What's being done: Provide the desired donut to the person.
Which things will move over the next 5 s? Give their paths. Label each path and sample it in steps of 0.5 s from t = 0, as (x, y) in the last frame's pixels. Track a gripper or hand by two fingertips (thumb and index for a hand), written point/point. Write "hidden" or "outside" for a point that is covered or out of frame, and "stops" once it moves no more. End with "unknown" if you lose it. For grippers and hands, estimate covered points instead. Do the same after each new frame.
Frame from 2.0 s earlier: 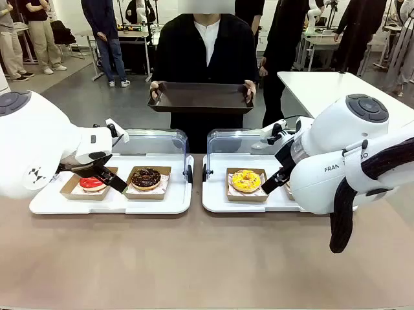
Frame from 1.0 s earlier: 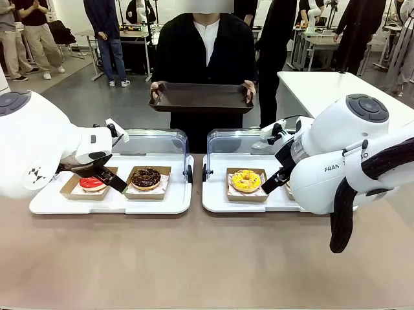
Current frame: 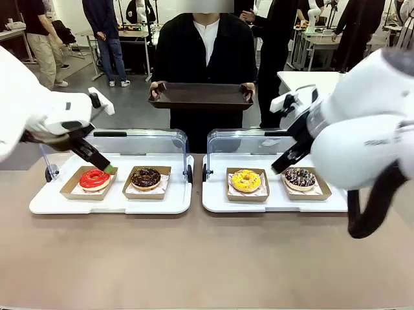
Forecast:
hand on the right: (247, 99)/(250, 101) (247, 99)/(250, 101) (246, 99)/(250, 101) (246, 99)/(250, 101) (246, 99)/(250, 101) (245, 99)/(249, 101) (246, 99)/(250, 101) (245, 99)/(248, 101) (245, 101)/(248, 102) (246, 90)/(249, 89) (246, 79)/(250, 77)
robot's left gripper: (110, 171)/(89, 154) (82, 137)/(60, 120) (79, 133)/(56, 115) (80, 131)/(59, 115) (67, 119)/(61, 111) (35, 104)/(38, 102) (13, 111)/(23, 110) outside/(11, 113) stops
robot's right gripper: (297, 156)/(274, 172) (350, 126)/(321, 146) (360, 126)/(331, 146) (359, 125)/(332, 144) (372, 117)/(372, 126) (405, 104)/outside outside outside stops

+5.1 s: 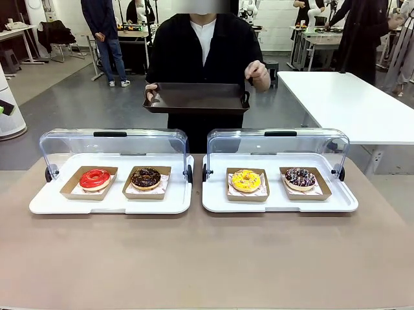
dark serving tray: (197, 98) (191, 99) (188, 98) (188, 98) (190, 98) stops
hand on the left: (151, 100)/(150, 103) (146, 100)/(147, 104) (142, 98)/(144, 102) (142, 99)/(144, 103) (144, 101)/(145, 105) (146, 101)/(146, 104) (146, 100)/(146, 104) (145, 99)/(146, 103) (148, 99)/(148, 103) stops
hand on the right: (246, 77)/(250, 74) (241, 99)/(242, 117) (236, 101)/(239, 119) (234, 103)/(237, 119) (234, 103)/(237, 120) (235, 102)/(237, 118) (235, 103)/(236, 119) stops
robot's right gripper: outside outside outside outside outside outside (388, 110)/(401, 117) (336, 117)/(342, 124) (301, 147)/(306, 160) (283, 168)/(289, 186) (283, 168)/(289, 186)

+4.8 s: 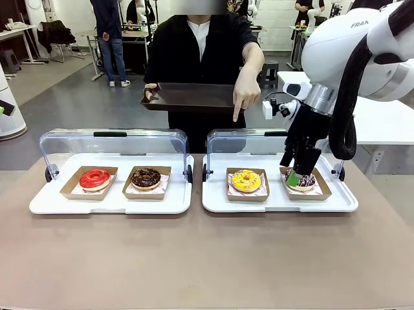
robot's right gripper: (284, 167)/(289, 185) (283, 168)/(289, 186) (267, 172)/(272, 192) (258, 181)/(262, 200) (257, 181)/(261, 200) (257, 179)/(260, 198) (262, 181)/(264, 200) (263, 185)/(264, 203) (262, 189)/(262, 200) (261, 192)/(261, 199) (261, 195)/(261, 196)

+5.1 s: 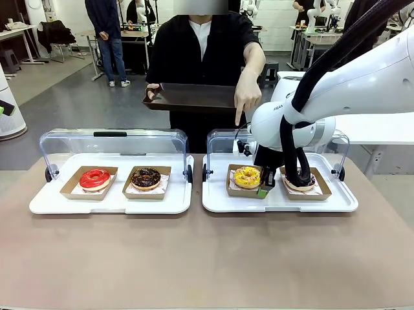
yellow donut in cardboard box: (247, 181) (246, 182) (246, 172) (249, 146) (252, 123) (251, 117) (250, 117) (250, 117) (250, 117) (247, 110) (237, 96)
dark serving tray: (195, 98) (195, 98) (194, 98) (196, 99) (198, 97) (200, 97) (199, 101) (198, 106) stops
hand on the left: (151, 99)/(151, 103) (151, 99)/(151, 103) (149, 99)/(149, 103) (150, 99)/(149, 103) (152, 98)/(150, 101) (153, 99)/(149, 100) (150, 103)/(145, 104) (146, 108)/(140, 109) (143, 112)/(136, 112) stops
hand on the right: (235, 107)/(237, 125) (235, 105)/(236, 123) (239, 86)/(245, 87) (244, 101)/(248, 103) (247, 102)/(251, 103) (250, 101)/(255, 102) (251, 103)/(257, 104) (253, 107)/(259, 108) (254, 108)/(260, 110) (253, 110)/(260, 110) (252, 112)/(259, 111)
robot's right gripper: (261, 195)/(261, 196) (260, 195)/(260, 196) (262, 179)/(262, 180) (267, 156)/(267, 157) (272, 122)/(272, 122) (267, 119)/(267, 119) (268, 118)/(268, 118) (268, 118)/(268, 118) (268, 118)/(268, 118) (267, 117)/(267, 118) (253, 96)/(253, 96)

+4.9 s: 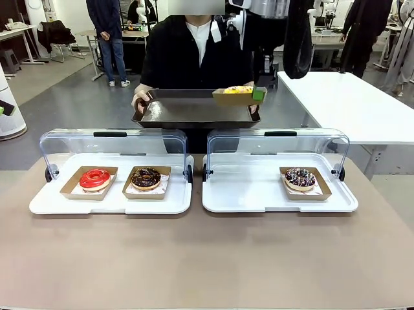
yellow donut in cardboard box: (239, 96) (229, 97) (227, 100) (231, 105) (232, 106) (229, 105) (228, 104) (229, 102) (230, 99) stops
dark serving tray: (197, 108) (196, 108) (195, 108) (195, 108) (195, 107) (193, 107) (192, 106) (192, 104) (195, 101) (199, 100) (201, 101)
hand on the left: (142, 112)/(135, 111) (141, 111)/(135, 111) (141, 111)/(135, 111) (140, 111)/(134, 110) (140, 111)/(134, 110) (139, 111)/(132, 110) (138, 110)/(131, 109) (138, 108)/(133, 108) (142, 104)/(138, 104) (149, 103)/(145, 102) (154, 102)/(149, 102)
hand on the right: (252, 112)/(259, 111) (252, 112)/(259, 110) (252, 112)/(258, 110) (251, 112)/(257, 110) (250, 110)/(257, 109) (249, 108)/(254, 108) (248, 105)/(253, 106) (250, 102)/(254, 104) stops
robot's right gripper: (256, 98)/(256, 99) (244, 98)/(244, 98) (242, 100)/(242, 101) (245, 108)/(245, 108) (245, 101)/(248, 111) (245, 102)/(248, 112) (248, 100)/(252, 111) (271, 99)/(276, 109) (288, 119)/(293, 134) (291, 127)/(296, 142) (290, 126)/(295, 141)

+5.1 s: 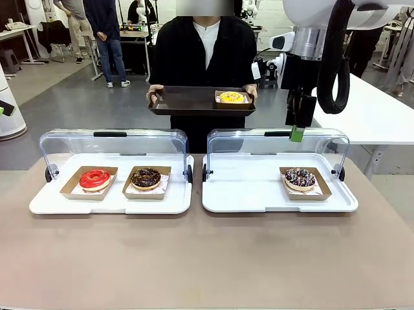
yellow donut in cardboard box: (233, 100) (233, 100) (234, 101) (234, 101) (234, 101) (234, 101) (233, 102) (230, 103) stops
hand on the right: (250, 99)/(254, 101) (251, 100)/(255, 102) (252, 100)/(256, 102) (252, 100)/(256, 102) (252, 100)/(256, 102) (252, 100)/(256, 103) (250, 100)/(254, 104) (248, 100)/(251, 107) (277, 82)/(284, 82) (295, 97)/(302, 111) (299, 100)/(306, 117)
robot's right gripper: (290, 126)/(295, 141) (290, 126)/(295, 141) (290, 126)/(295, 141) (295, 92)/(302, 102) (362, 109)/(373, 119) (396, 125)/(412, 137) (394, 119)/(411, 133) (397, 122)/(413, 135) stops

